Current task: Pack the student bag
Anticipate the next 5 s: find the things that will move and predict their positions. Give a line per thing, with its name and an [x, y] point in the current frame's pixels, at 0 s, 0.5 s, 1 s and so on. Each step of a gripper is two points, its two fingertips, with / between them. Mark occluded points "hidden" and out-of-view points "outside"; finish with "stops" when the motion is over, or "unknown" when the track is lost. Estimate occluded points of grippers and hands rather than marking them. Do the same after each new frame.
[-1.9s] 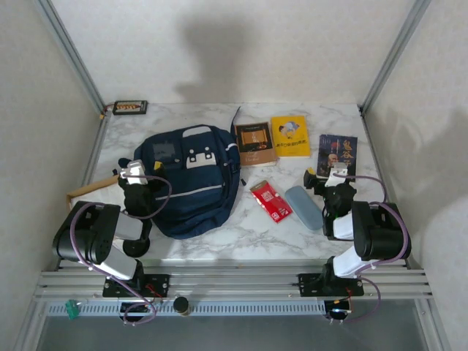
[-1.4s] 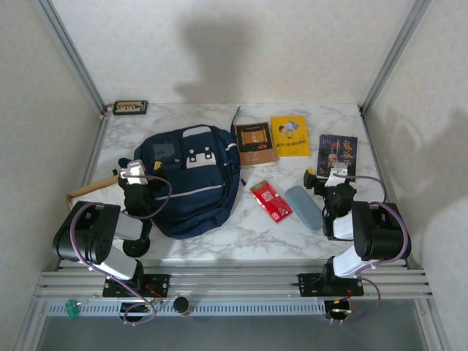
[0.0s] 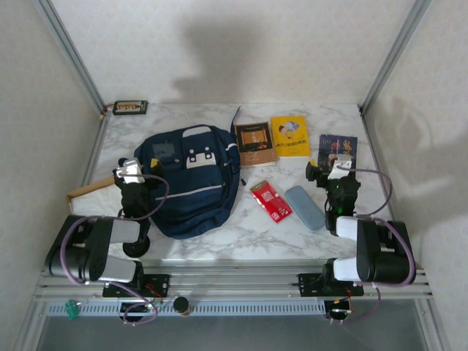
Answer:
navy blue backpack: [188, 180] [188, 180] [188, 180] [188, 180] [188, 177] [202, 165] [202, 166] [202, 164] [201, 158] [200, 153] [199, 149]
robot's left gripper: [127, 167]/[152, 160] [119, 167]/[139, 151] [143, 192]/[161, 175] [154, 213]/[172, 196] [156, 212]/[174, 196] [156, 173]/[174, 159] [153, 177]/[173, 162] [181, 216]/[203, 205] [168, 185]/[187, 176] [174, 177]/[194, 170] [213, 194]/[231, 192]
robot's right gripper: [314, 160]/[339, 162] [323, 151]/[344, 164] [263, 167]/[283, 175] [227, 164]/[246, 169] [232, 161]/[233, 162] [241, 167]/[242, 167] [246, 177]/[259, 184] [243, 176]/[252, 181] [238, 170]/[238, 171] [232, 160]/[233, 161] [231, 159]/[231, 159]

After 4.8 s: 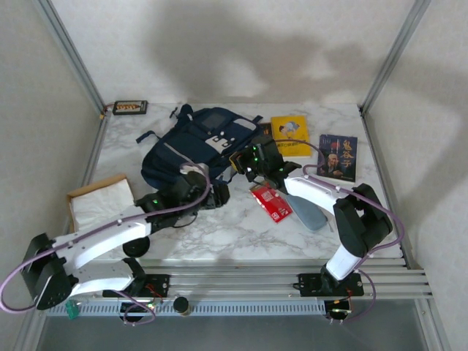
navy blue backpack: [199, 149] [199, 149] [199, 148] [201, 148] [203, 148] [206, 149] [208, 150] [210, 150] [212, 151] [220, 152] [222, 153]
robot's left gripper: [206, 192]/[225, 189] [217, 186]/[234, 186] [218, 173]/[232, 171] [219, 162]/[222, 162] [213, 170]/[214, 169] [213, 183]/[214, 183] [218, 187]/[218, 187] [218, 187]/[219, 187] [211, 187]/[212, 187] [207, 191]/[208, 191] [213, 191]/[214, 191]
robot's right gripper: [231, 160]/[231, 160] [231, 157]/[231, 158] [230, 154]/[230, 154] [229, 152]/[230, 153] [234, 149]/[234, 150] [243, 147]/[243, 148] [247, 147]/[259, 164] [226, 166]/[233, 179] [236, 164]/[236, 165] [252, 148]/[258, 155] [235, 156]/[246, 167]

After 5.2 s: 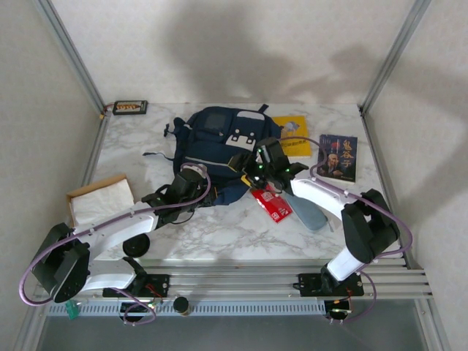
navy blue backpack: [223, 154] [223, 153] [222, 153] [222, 152] [223, 152] [224, 152] [222, 151] [218, 150] [214, 149] [186, 150] [189, 152]
robot's left gripper: [213, 191]/[214, 191] [213, 191]/[214, 191] [214, 191]/[214, 191] [208, 189]/[209, 189] [203, 187]/[204, 187] [204, 187]/[205, 187] [205, 188]/[205, 188] [196, 187]/[196, 187] [174, 176]/[175, 176] [149, 179]/[149, 179] [147, 184]/[157, 178]
robot's right gripper: [231, 166]/[242, 178] [229, 176]/[241, 187] [227, 177]/[238, 192] [240, 176]/[240, 177] [263, 163]/[268, 169] [235, 179]/[252, 196] [224, 178]/[232, 192] [235, 178]/[236, 179] [246, 169]/[247, 170] [218, 171]/[219, 171] [221, 172]/[229, 176]

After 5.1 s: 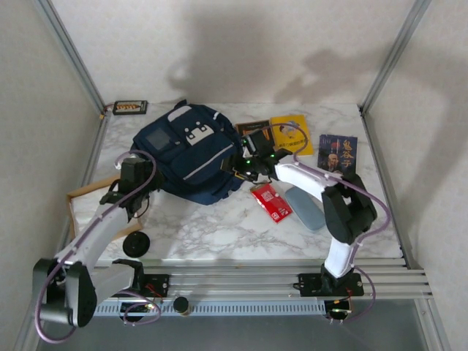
brown paperback book: [256, 142] [257, 143] [258, 143] [256, 142] [254, 142] [256, 144] [263, 151] [270, 157] stops
red stationery packet: [271, 201] [271, 201] [271, 201] [271, 201] [271, 201] [270, 203] [270, 207] [269, 211] stops
robot's left gripper: [145, 181]/[155, 174] [186, 172]/[198, 168] [218, 168]/[230, 164] [221, 168]/[234, 164] [220, 168]/[233, 164] [219, 168]/[233, 164] [219, 165]/[233, 160] [228, 164]/[242, 159] [251, 172]/[264, 166] [258, 178]/[270, 172] [255, 178]/[266, 173]
robot's right gripper: [224, 168]/[236, 174] [269, 150]/[284, 158] [271, 149]/[284, 155] [270, 147]/[283, 154] [264, 150]/[274, 153] [267, 153]/[268, 153] [267, 142]/[267, 142] [286, 156]/[288, 157] [289, 159]/[302, 168] [285, 161]/[298, 170] [279, 160]/[287, 165]

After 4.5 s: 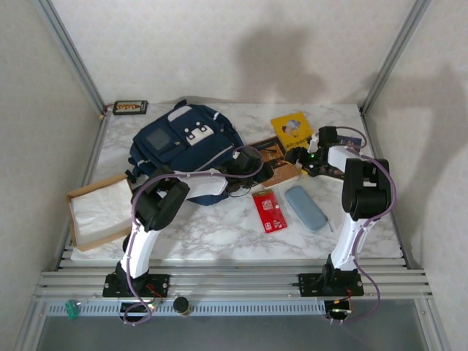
brown paperback book: [272, 162] [271, 159] [270, 157] [268, 143] [262, 128] [253, 136] [254, 134] [255, 132] [260, 135] [279, 141] [280, 142]
robot's left gripper: [258, 178]/[270, 172] [255, 178]/[266, 173] [255, 178]/[266, 173] [232, 159]/[247, 147] [236, 151]/[249, 140] [242, 148]/[245, 140] [243, 143]/[243, 141] [250, 140]/[250, 139] [244, 145]/[247, 142] [206, 155]/[223, 158] [206, 164]/[224, 176]
robot's right gripper: [285, 161]/[298, 170] [279, 160]/[287, 165] [284, 161]/[285, 161] [292, 132]/[292, 132] [273, 130]/[274, 130] [269, 139]/[269, 139] [270, 140]/[278, 149] [270, 143]/[273, 151] [275, 148]/[275, 150] [290, 151]/[291, 152] [291, 151]/[292, 153]

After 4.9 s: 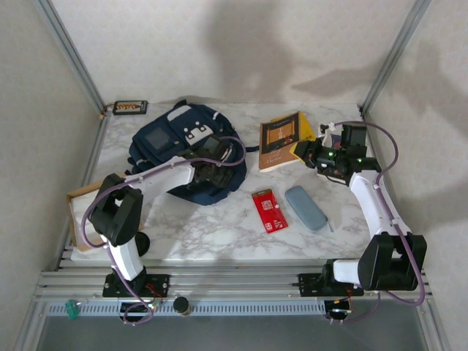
navy blue backpack: [190, 154] [189, 152] [188, 151] [187, 149] [192, 153] [196, 156] stops
brown paperback book: [280, 142] [280, 142] [279, 143] [279, 143] [256, 147] [234, 151] [214, 154] [208, 151] [202, 150] [197, 149] [195, 152]
robot's left gripper: [205, 165]/[224, 176] [211, 162]/[222, 169] [213, 163]/[217, 166] [212, 154]/[212, 154] [202, 134]/[202, 134] [202, 123]/[203, 123] [202, 126]/[203, 126] [200, 124]/[200, 124] stops
robot's right gripper: [291, 151]/[292, 152] [290, 152]/[292, 154] [291, 151]/[292, 153] [289, 152]/[291, 153] [271, 162]/[272, 164] [250, 170]/[252, 171] [216, 146]/[218, 147] [219, 150]/[228, 154] [208, 159]/[222, 168] [212, 152]/[220, 159] [218, 147]/[219, 148]

